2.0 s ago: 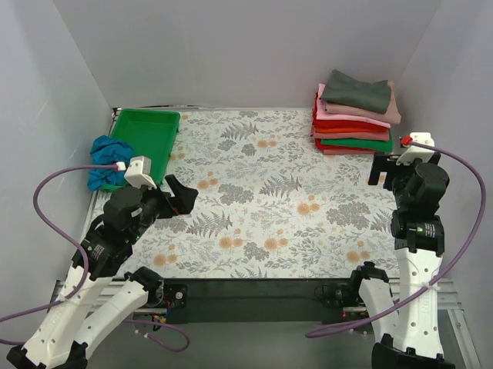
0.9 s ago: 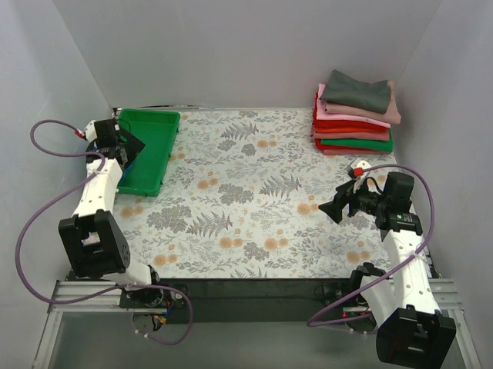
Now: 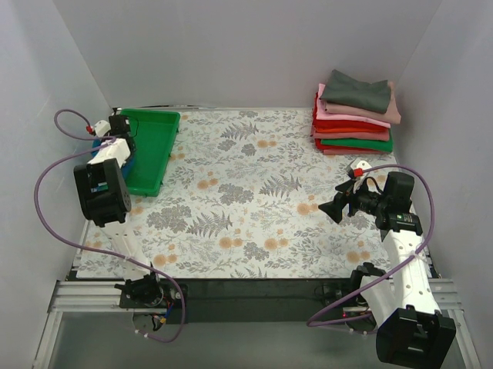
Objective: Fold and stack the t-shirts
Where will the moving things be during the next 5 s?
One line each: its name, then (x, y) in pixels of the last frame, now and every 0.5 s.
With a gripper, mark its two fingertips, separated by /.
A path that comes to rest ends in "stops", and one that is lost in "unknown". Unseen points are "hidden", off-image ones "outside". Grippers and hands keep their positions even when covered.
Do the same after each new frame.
teal t-shirt: (110, 162) (140, 127) (221, 143) (260, 196) (262, 233) (262, 233) (262, 233) (262, 233) (266, 211) (269, 177) (270, 192)
robot's left gripper: (121, 161)/(123, 159) (123, 102)/(125, 101) (210, 112)/(212, 112) (260, 180)/(261, 181) (236, 198)/(254, 202) (207, 221)/(226, 216) (216, 240)/(234, 236) (231, 235)/(233, 235) (230, 201)/(232, 201) (212, 164)/(214, 164) (214, 164)/(217, 165)
robot's right gripper: (319, 204)/(335, 187) (320, 205)/(335, 187) (329, 193)/(348, 170) (330, 196)/(350, 175) (309, 223)/(316, 199) (271, 248)/(262, 226) (261, 238)/(257, 228) (260, 232)/(260, 232) (282, 184)/(282, 184) (329, 147)/(329, 147) (332, 170)/(332, 170)

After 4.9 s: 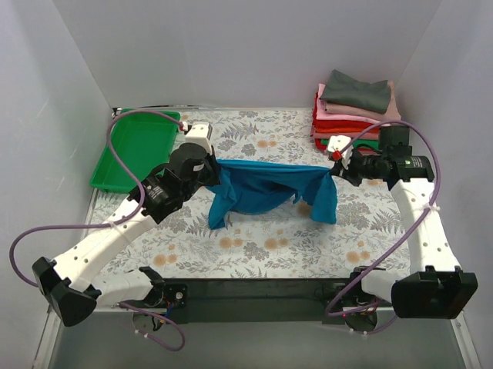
teal t-shirt: (272, 189) (265, 200) (262, 207) (262, 208) (262, 208) (262, 208) (262, 208) (262, 207) (269, 202) (263, 189) (267, 196)
robot's left gripper: (217, 165)/(219, 165) (200, 177)/(201, 178) (219, 158)/(222, 157) (191, 160)/(214, 155) (192, 205)/(212, 199) (218, 231)/(235, 228) (225, 223)/(241, 221) (229, 222)/(231, 222) (222, 207)/(224, 207) (150, 160)/(151, 159) (175, 184)/(177, 183)
robot's right gripper: (330, 171)/(330, 171) (329, 177)/(329, 177) (316, 182)/(318, 177) (323, 191)/(332, 177) (314, 220)/(320, 205) (295, 234)/(298, 220) (280, 233)/(284, 220) (284, 222)/(284, 222) (304, 188)/(304, 188) (359, 126)/(359, 126) (342, 143)/(342, 143)

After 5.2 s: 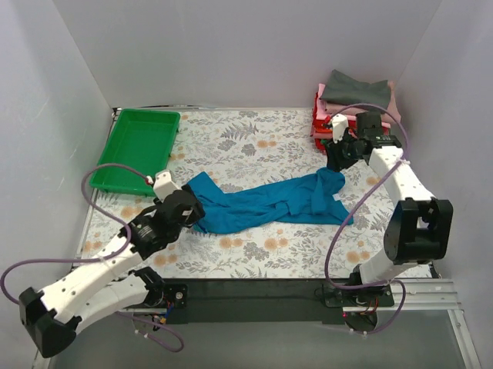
teal t-shirt: (271, 202) (271, 202) (271, 202) (272, 201) (277, 194) stops
robot's left gripper: (184, 210)/(201, 202) (202, 216)/(220, 213) (206, 230)/(223, 227) (202, 227)/(219, 224) (201, 227)/(217, 223) (204, 235)/(222, 230) (199, 235)/(216, 228) (198, 234)/(214, 226) (191, 234)/(206, 224) (183, 229)/(204, 220) (191, 231)/(209, 225)
robot's right gripper: (328, 166)/(338, 160) (325, 203)/(334, 191) (321, 209)/(325, 204) (319, 186)/(319, 186) (297, 136)/(308, 130) (315, 182)/(322, 176) (318, 188)/(325, 184) (322, 192)/(322, 192) (331, 176)/(331, 176) (349, 191)/(349, 191) (361, 215)/(361, 215)

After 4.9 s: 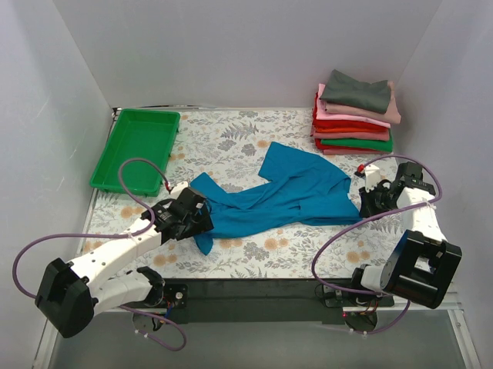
teal t-shirt: (279, 197) (283, 193) (276, 156) (270, 126) (264, 210) (263, 217) (263, 217) (272, 220) (279, 224) stops
robot's left gripper: (191, 232)/(209, 225) (196, 234)/(205, 231) (189, 133)/(191, 131) (176, 120)/(178, 119) (186, 256)/(199, 243) (179, 223)/(194, 212) (174, 207)/(191, 197) (174, 206)/(191, 196) (182, 205)/(199, 196) (197, 195)/(212, 189) (191, 182)/(203, 181)
robot's right gripper: (361, 215)/(361, 215) (357, 213)/(357, 213) (366, 109)/(366, 109) (412, 116)/(412, 116) (359, 222)/(373, 206) (329, 203)/(336, 189) (324, 183)/(333, 178) (344, 197)/(344, 197) (372, 223)/(376, 221) (360, 203)/(368, 199) (337, 196)/(343, 191)

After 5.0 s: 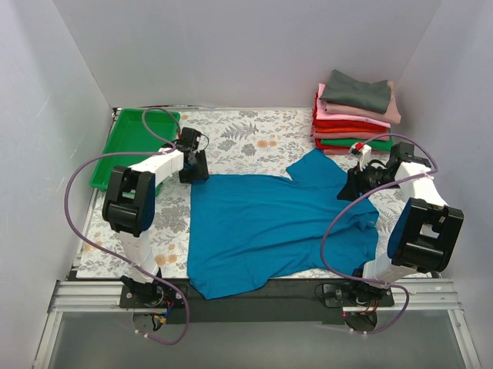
teal t-shirt: (279, 224) (279, 224) (279, 224) (280, 226) (279, 233) stops
robot's left gripper: (192, 182)/(205, 180) (189, 178)/(199, 177) (197, 177)/(199, 177) (187, 195)/(188, 195) (187, 201)/(189, 201) (192, 203)/(193, 202) stops
robot's right gripper: (337, 197)/(344, 191) (335, 200)/(341, 194) (332, 195)/(339, 189) (338, 176)/(346, 173) (343, 189)/(343, 189) (350, 199)/(356, 195) (331, 174)/(337, 172) (332, 171)/(338, 169) (333, 168)/(339, 166) stops

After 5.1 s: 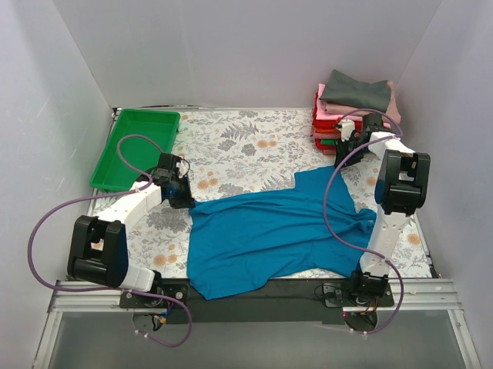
teal t-shirt: (278, 233) (278, 233) (279, 224) (281, 163) (298, 151) (292, 184) (266, 233) (267, 220) stops
robot's left gripper: (193, 206)/(194, 205) (193, 206)/(195, 205) (190, 196)/(192, 196) (173, 131)/(175, 131) (114, 111)/(116, 112) (118, 111)/(120, 111) (179, 174)/(181, 173) (178, 163)/(179, 162) (175, 158)/(177, 157) (179, 159)/(181, 158) (177, 162)/(178, 161)
robot's right gripper: (335, 167)/(339, 165) (334, 169)/(335, 168) (338, 160)/(338, 160) (378, 78)/(378, 78) (487, 55)/(487, 55) (461, 45)/(461, 45) (347, 136)/(347, 136) (328, 136)/(328, 136) (330, 129)/(330, 129) (328, 146)/(328, 146) (329, 151)/(329, 151)

